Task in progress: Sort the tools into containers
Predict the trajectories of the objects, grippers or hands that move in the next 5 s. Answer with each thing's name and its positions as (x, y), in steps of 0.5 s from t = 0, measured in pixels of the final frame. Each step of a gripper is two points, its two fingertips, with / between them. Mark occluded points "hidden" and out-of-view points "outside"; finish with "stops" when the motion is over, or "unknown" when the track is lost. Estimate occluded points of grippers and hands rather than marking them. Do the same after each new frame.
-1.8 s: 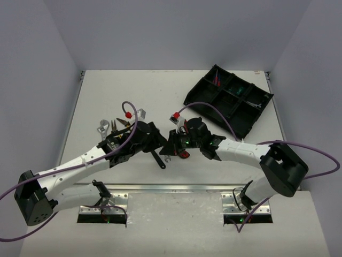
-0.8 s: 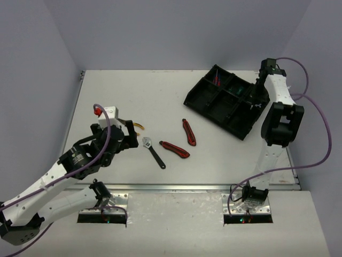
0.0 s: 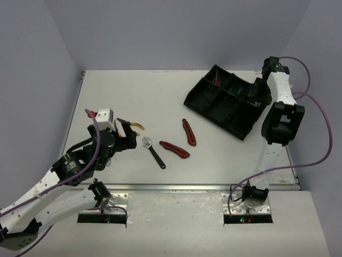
red and black utility knife: (189, 132) (189, 132) (189, 132) (190, 132) (189, 127) (188, 103) (197, 97) (203, 96) (202, 99) stops
robot's left gripper: (115, 133)/(136, 133) (105, 136)/(126, 131) (100, 136)/(121, 129) (101, 134)/(123, 129) (104, 133)/(125, 128) (103, 133)/(125, 128) (103, 133)/(124, 128) stops
robot's right gripper: (251, 102)/(261, 106) (198, 97)/(217, 95) (178, 131)/(192, 127) (184, 133)/(192, 131) (189, 131)/(191, 131) (187, 98)/(189, 98) (205, 79)/(207, 79) (202, 87)/(206, 87) (190, 85)/(203, 83) (170, 144)/(180, 131) (170, 153)/(178, 143)

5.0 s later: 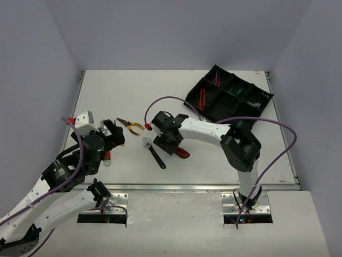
red and black utility knife: (175, 149) (175, 149) (188, 115) (201, 94) stops
robot's right gripper: (170, 153)/(177, 143) (174, 153)/(176, 149) (183, 115)/(188, 113) (200, 86)/(204, 86) (201, 85)/(211, 85) (193, 80)/(211, 80) (156, 130)/(172, 121) (145, 138)/(151, 133) (139, 125)/(142, 122) (138, 126)/(141, 123) (138, 124)/(138, 123)

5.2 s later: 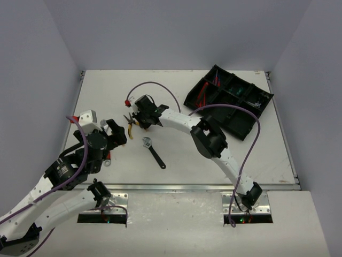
yellow-handled pliers: (134, 125) (149, 115) (182, 108) (220, 107) (219, 110) (223, 112) stops
yellow-handled needle-nose pliers: (116, 134) (116, 134) (116, 134) (116, 134) (116, 134) hidden (116, 134) (116, 134) (115, 135) (122, 138) (143, 129)
robot's left gripper: (102, 133)/(123, 128) (101, 133)/(122, 128) (101, 133)/(122, 128) (102, 133)/(123, 128) (103, 133)/(124, 128) (115, 137)/(136, 134) (112, 135)/(132, 130) (94, 134)/(114, 128) (90, 135)/(109, 129) stops
robot's right gripper: (142, 125)/(142, 125) (157, 118)/(157, 117) (197, 112)/(198, 112) (230, 114)/(230, 114) (220, 112)/(227, 114) (213, 104)/(231, 107) (161, 144)/(177, 139) (117, 143)/(127, 137) (121, 136)/(121, 136) (131, 142)/(131, 142) (140, 131)/(140, 131)

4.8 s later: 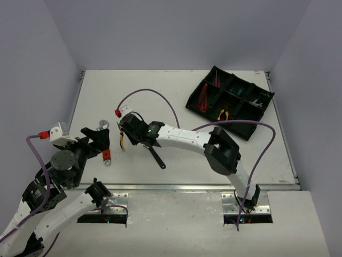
yellow-handled needle-nose pliers: (125, 137) (178, 113) (209, 110) (225, 109) (220, 109) stops
red-handled adjustable wrench: (105, 142) (105, 142) (105, 142) (105, 142) (105, 142) (105, 142) (105, 142) (105, 143) (107, 143) (115, 143) (123, 141)
robot's left gripper: (90, 135)/(109, 129) (90, 135)/(109, 129) (91, 135)/(111, 129) (91, 134)/(111, 129) (92, 134)/(112, 128) (108, 136)/(127, 129) (96, 152)/(110, 141) (98, 139)/(109, 132) (105, 136)/(107, 135) (116, 138)/(119, 137) (118, 135)/(121, 134)
robot's right gripper: (132, 136)/(132, 136) (194, 115)/(194, 115) (236, 122)/(236, 122) (232, 113)/(232, 113) (224, 108)/(237, 111) (203, 120)/(221, 121) (199, 137)/(214, 137) (199, 138)/(214, 137) (200, 138)/(215, 137) (196, 139)/(209, 137) (174, 149)/(183, 144)

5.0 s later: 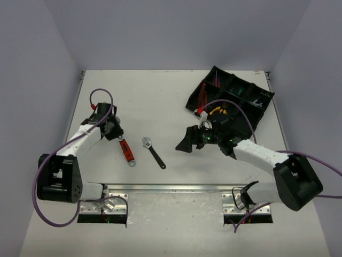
red-handled adjustable wrench: (122, 141) (125, 141) (129, 138) (131, 135) (135, 136) (189, 131) (235, 127) (242, 128) stops
robot's left gripper: (118, 135)/(121, 134) (120, 137)/(123, 136) (124, 131)/(127, 130) (127, 129)/(130, 128) (121, 123)/(134, 119) (98, 114)/(118, 111) (104, 126)/(123, 123) stops
robot's right gripper: (176, 148)/(185, 143) (158, 150)/(166, 142) (144, 148)/(151, 139) (131, 151)/(135, 144) (136, 148)/(137, 147) (196, 131)/(197, 131) (230, 131)/(231, 132) (240, 129)/(241, 131) (241, 130)/(242, 132) (241, 131)/(242, 132) (238, 130)/(239, 132)

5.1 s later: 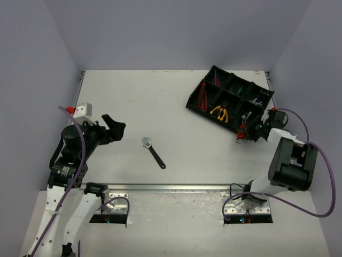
black-handled adjustable wrench: (154, 153) (154, 153) (154, 153) (154, 153) (154, 153) (154, 153) (153, 154) (154, 151) (157, 143) (163, 139) (233, 119)
robot's left gripper: (106, 126)/(124, 124) (106, 126)/(125, 124) (107, 126)/(125, 124) (120, 133)/(138, 128) (137, 147)/(153, 139) (146, 150)/(158, 144) (149, 150)/(151, 149) (146, 150)/(148, 150) (155, 135)/(156, 135) (146, 135)/(162, 129) (116, 123)/(137, 119)
robot's right gripper: (238, 130)/(239, 132) (237, 130)/(240, 135) (242, 121)/(251, 133) (232, 111)/(246, 120) (226, 119)/(241, 127) (225, 122)/(239, 130) (225, 121)/(238, 128) (205, 126)/(218, 129) (163, 154)/(170, 151) (158, 152)/(158, 152) (225, 124)/(225, 124)

